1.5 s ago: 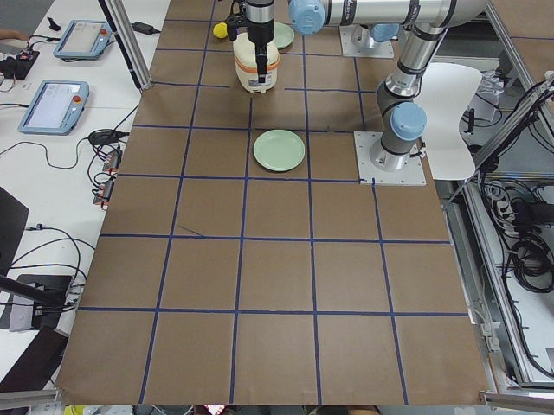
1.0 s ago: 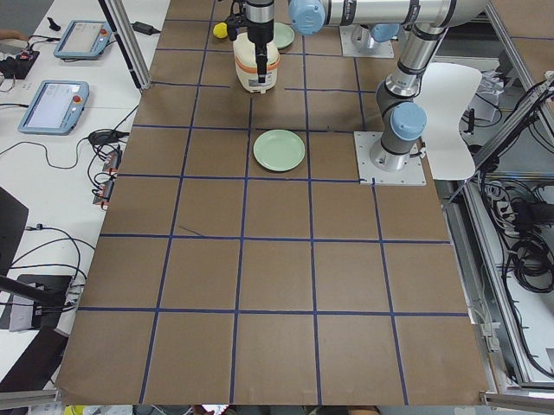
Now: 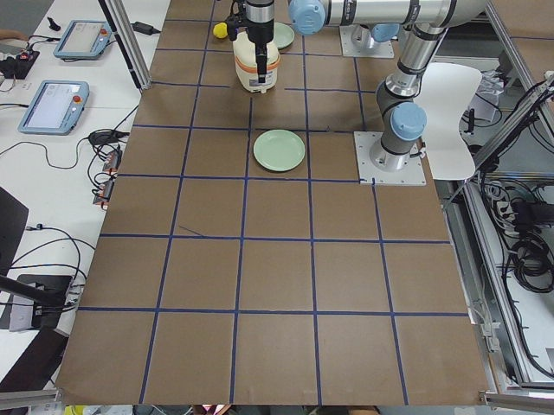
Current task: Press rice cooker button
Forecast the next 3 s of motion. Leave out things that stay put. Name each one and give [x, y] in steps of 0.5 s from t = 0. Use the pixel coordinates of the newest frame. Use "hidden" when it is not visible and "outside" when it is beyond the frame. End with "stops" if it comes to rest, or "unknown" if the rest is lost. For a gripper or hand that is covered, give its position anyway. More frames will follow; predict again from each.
white rice cooker lid: [256, 48] [257, 44] [258, 41] [259, 39] stops

